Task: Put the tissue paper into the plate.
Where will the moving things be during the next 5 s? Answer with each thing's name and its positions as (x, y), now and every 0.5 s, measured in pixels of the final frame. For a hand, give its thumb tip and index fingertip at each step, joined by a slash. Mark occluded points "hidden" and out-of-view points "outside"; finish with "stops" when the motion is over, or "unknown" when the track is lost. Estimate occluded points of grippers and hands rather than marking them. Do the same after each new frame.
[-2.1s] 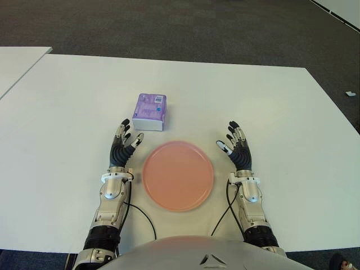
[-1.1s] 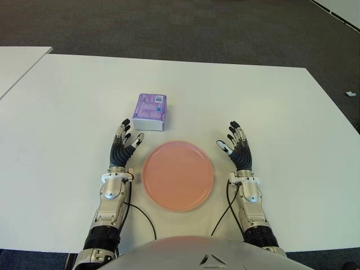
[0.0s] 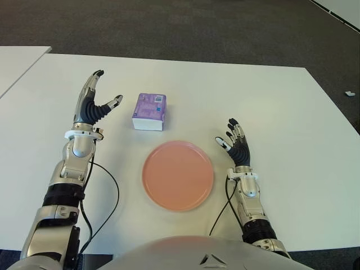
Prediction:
left robot hand: (121, 96)/(102, 71) (136, 90)/(125, 61) (150, 104)/(151, 76) (155, 114)/(162, 89) (157, 118)/(165, 94) (158, 122)/(167, 99) (156, 121)/(165, 98) (153, 119)/(162, 96) (150, 120)/(159, 97) (149, 121)/(158, 99) (149, 123)/(157, 101)
right robot hand: (217, 138)/(230, 119) (215, 135)/(229, 117) (215, 134)/(229, 115) stops

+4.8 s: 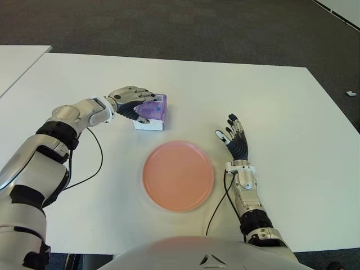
left robot hand: (148, 122)/(156, 100) (150, 125)/(157, 103) (151, 127)/(158, 105) (152, 127)/(159, 106) (154, 128)/(160, 107) (155, 129)/(162, 107) (154, 128)/(162, 107) (153, 127)/(162, 106) (152, 128)/(159, 106) (156, 129)/(160, 107) (158, 129)/(161, 107)

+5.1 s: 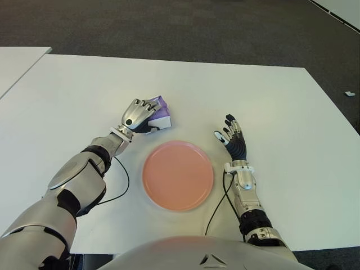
purple tissue pack: (154, 114) (153, 112) (152, 91) (155, 59) (164, 49) (184, 111) (177, 150) (169, 161) (173, 161) (175, 161) (176, 163)
left robot hand: (159, 129)/(161, 107) (160, 124)/(157, 103) (159, 105)/(153, 80) (163, 77)/(150, 43) (170, 72)/(156, 30) (182, 132)/(184, 94) (174, 166)/(189, 135) (166, 177)/(183, 151) (170, 177)/(186, 151) (171, 179)/(191, 150) (172, 182)/(196, 148)

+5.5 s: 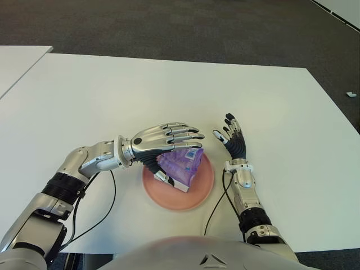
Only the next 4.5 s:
left robot hand: (173, 184)/(201, 146) (167, 165)/(191, 120) (148, 114)/(154, 66) (139, 107)/(130, 83) (149, 120)/(138, 100) (155, 126)/(143, 107) (152, 125)/(138, 107) (147, 127)/(133, 110) (142, 128)/(128, 113) (141, 129)/(126, 115)

